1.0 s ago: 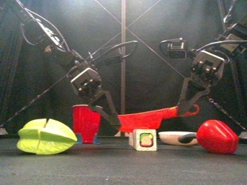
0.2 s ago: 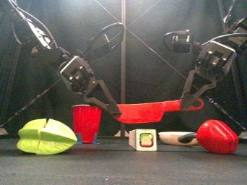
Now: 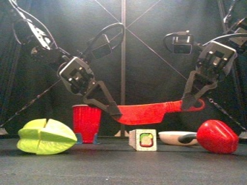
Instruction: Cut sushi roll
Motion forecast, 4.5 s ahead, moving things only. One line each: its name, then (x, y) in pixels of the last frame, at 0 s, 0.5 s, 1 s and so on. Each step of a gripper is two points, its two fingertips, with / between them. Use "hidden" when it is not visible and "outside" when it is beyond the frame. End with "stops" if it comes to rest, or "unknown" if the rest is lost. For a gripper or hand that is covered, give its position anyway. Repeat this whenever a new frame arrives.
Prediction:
red plastic knife: (154, 112) (155, 115) (156, 117) (156, 122) (157, 128) (157, 136) (157, 136) (158, 136) (160, 136) (161, 136)
red toy pepper: (217, 137) (217, 137) (217, 137) (217, 137) (217, 137) (217, 137) (217, 137) (219, 137) (222, 137) (223, 137)
robot's left gripper: (127, 103)/(126, 103) (126, 107)/(126, 107) (126, 109)/(126, 109) (126, 115)/(126, 115) (127, 123)/(126, 123) (126, 131)/(125, 131) stops
robot's right gripper: (179, 100)/(179, 101) (181, 105)/(181, 106) (181, 107)/(181, 108) (183, 112)/(182, 112) (184, 119)/(184, 120) (184, 126)/(184, 126) (185, 127)/(185, 127) (188, 127)/(188, 127) (190, 126)/(190, 127) (191, 126)/(191, 126)

